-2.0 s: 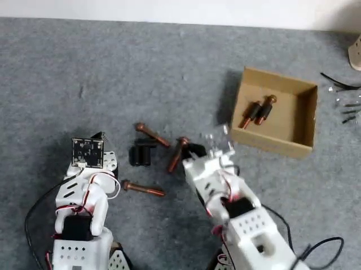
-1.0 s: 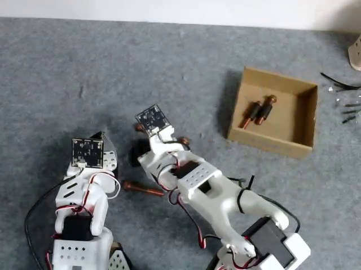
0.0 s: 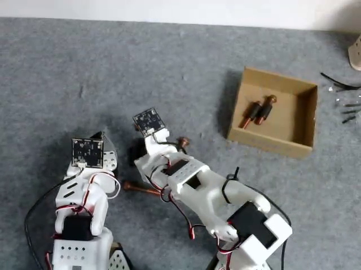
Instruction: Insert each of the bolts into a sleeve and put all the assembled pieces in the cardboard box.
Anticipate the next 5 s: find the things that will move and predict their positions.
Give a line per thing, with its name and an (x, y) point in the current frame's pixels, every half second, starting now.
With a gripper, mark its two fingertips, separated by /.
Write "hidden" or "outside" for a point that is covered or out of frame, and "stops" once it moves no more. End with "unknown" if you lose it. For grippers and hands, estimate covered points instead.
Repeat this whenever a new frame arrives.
black sleeve: hidden hidden hidden (178, 142) (204, 138) (220, 152) hidden hidden hidden hidden hidden
left gripper: (102, 133)/(105, 133) (102, 133)/(105, 133) (102, 133)/(105, 133) (102, 133)/(105, 133) (109, 132)/(113, 133) stops
right gripper: (136, 158)/(151, 151) (140, 158)/(151, 154) (139, 154)/(149, 149) (174, 148)/(185, 144) (199, 143)/(211, 140) (215, 157)/(227, 154) (218, 168)/(230, 164) (218, 177)/(229, 173) (217, 184)/(228, 181) (214, 188)/(227, 184) (214, 187)/(228, 183)

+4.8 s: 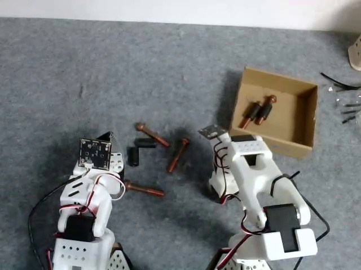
black sleeve: hidden hidden hidden hidden hidden (240, 170) (248, 169) (256, 167) (260, 164) stops
left gripper: (109, 132)/(113, 133) (109, 132)/(113, 133) (109, 132)/(113, 133) (109, 132)/(113, 133) (109, 132)/(113, 133) (109, 132)/(113, 133) (112, 131)/(117, 133) (114, 130)/(121, 132) (122, 134)/(136, 139) (139, 137)/(157, 145) (160, 138)/(178, 148)
right gripper: (214, 188)/(228, 183) (216, 185)/(228, 181) (217, 183)/(229, 180) (218, 182)/(229, 178) (221, 180)/(232, 177) (233, 174)/(246, 173) (241, 172)/(254, 172) (248, 169)/(262, 171) (252, 166)/(266, 168) stops

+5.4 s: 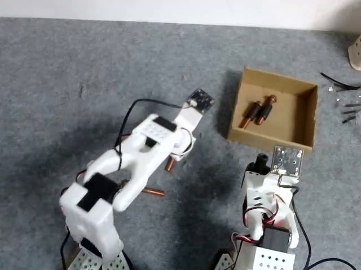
black sleeve: (261, 163) (261, 163) (261, 163) (261, 163) (253, 147) (209, 146) (191, 143) (185, 149) (182, 151) hidden hidden
copper bolt: (177, 154) (175, 153) hidden hidden (164, 139) (159, 124) (166, 125) (169, 128) (173, 135) (178, 142) (181, 135)
left gripper: (170, 141)/(187, 150) (174, 143)/(183, 148) (172, 143)/(180, 148) (168, 142)/(176, 147) (163, 135)/(171, 139) (155, 120)/(166, 122) (161, 121)/(174, 123) (162, 123)/(175, 126) (166, 132)/(179, 134) (171, 140)/(183, 143) (157, 133)/(166, 135)
right gripper: (252, 165)/(267, 167) (252, 165)/(267, 167) (252, 165)/(267, 167) (252, 165)/(267, 167) (245, 148)/(260, 149) (202, 148)/(215, 145) (183, 146)/(197, 141) (178, 152)/(190, 145) (176, 154)/(188, 147) (176, 155)/(188, 148) (181, 152)/(193, 146)

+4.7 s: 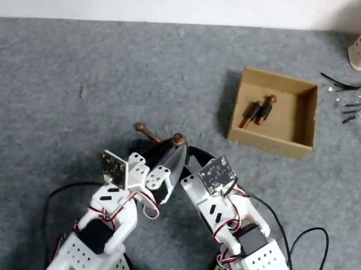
black sleeve: hidden (192, 144) (192, 144) (192, 144) (192, 144) (192, 144) (195, 142) (199, 140) (202, 139) (205, 138) (207, 138)
copper bolt: (180, 144) (182, 128) (182, 122) (181, 121) (180, 120) (180, 120) (184, 119) (189, 116) (192, 115) (195, 114) (197, 113)
left gripper: (173, 141)/(184, 145) (147, 128)/(153, 129) (141, 122)/(145, 123) (147, 121)/(150, 122) (152, 124)/(156, 126) (152, 124)/(156, 126) (152, 122)/(156, 124) (153, 118)/(157, 120) (164, 117)/(168, 118) (178, 116)/(181, 118) (191, 115)/(195, 118)
right gripper: (177, 155)/(189, 148) (184, 150)/(196, 144) (187, 148)/(199, 143) (187, 148)/(199, 143) (187, 148)/(199, 143) (187, 148)/(199, 143) (190, 146)/(202, 141) (194, 144)/(206, 139) (196, 143)/(208, 138) (199, 142)/(211, 137) (201, 141)/(213, 136)

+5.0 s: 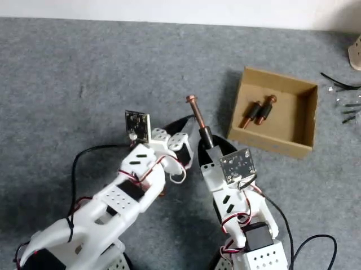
black sleeve: (207, 138) (209, 146) (211, 155) (213, 163) (225, 174) hidden hidden hidden hidden hidden hidden
copper bolt: (197, 113) (200, 124) (202, 134) (204, 145) (225, 164) (234, 171) (234, 171) (234, 170) (235, 169) (237, 168) (239, 168)
left gripper: (191, 115)/(195, 118) (180, 114)/(184, 116) (169, 113)/(172, 115) (158, 112)/(161, 114) (137, 121)/(140, 122) stops
right gripper: (201, 141)/(213, 136) (203, 149)/(215, 145) (205, 158)/(217, 154) (207, 167)/(219, 163) (227, 181)/(238, 175) (236, 184)/(246, 178) (236, 184)/(246, 178) (237, 184)/(248, 177) (240, 182)/(250, 173) (242, 180)/(251, 171) (246, 180)/(255, 169)

